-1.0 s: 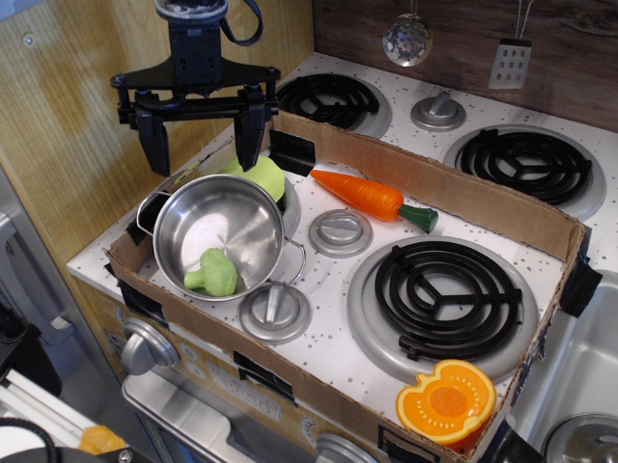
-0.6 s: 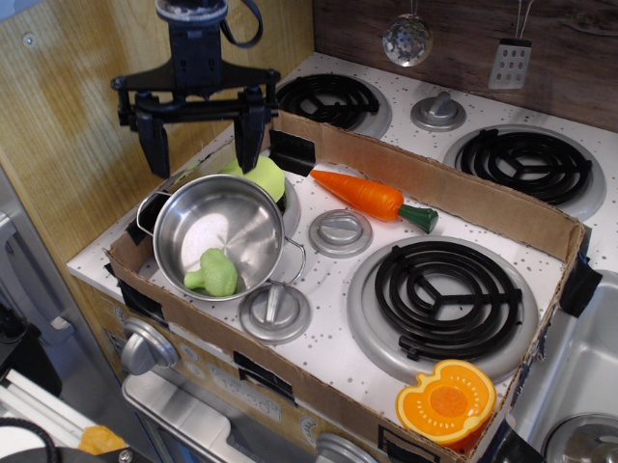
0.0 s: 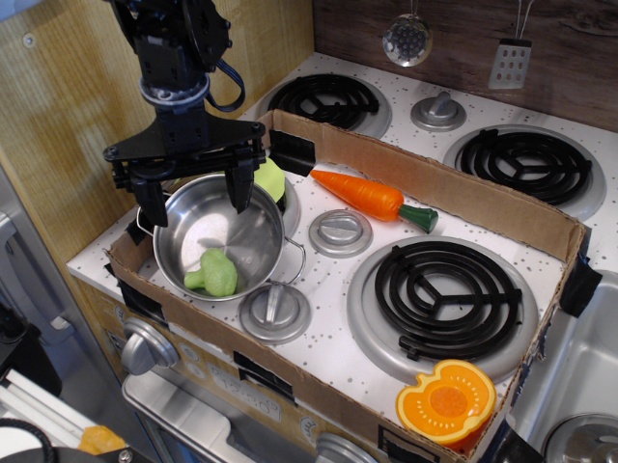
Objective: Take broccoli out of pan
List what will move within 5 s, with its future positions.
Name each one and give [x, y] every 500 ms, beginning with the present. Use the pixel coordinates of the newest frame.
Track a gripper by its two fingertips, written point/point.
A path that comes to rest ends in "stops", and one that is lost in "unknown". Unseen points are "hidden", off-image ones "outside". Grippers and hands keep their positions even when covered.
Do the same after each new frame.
green toy broccoli: [213, 273] [213, 273] [213, 273] [217, 274] [216, 256] [266, 235] [371, 241] [446, 231] [475, 222] [493, 233] [488, 231]
black robot gripper: [159, 226]/[240, 212] [184, 259]/[261, 243] [185, 287]/[265, 270] [197, 288]/[250, 277] [198, 269]/[245, 260] [250, 251]/[298, 236] [356, 257]/[403, 242] [429, 246]/[477, 233] [438, 244]/[508, 231] [403, 217]/[485, 198] [389, 193]/[474, 175]

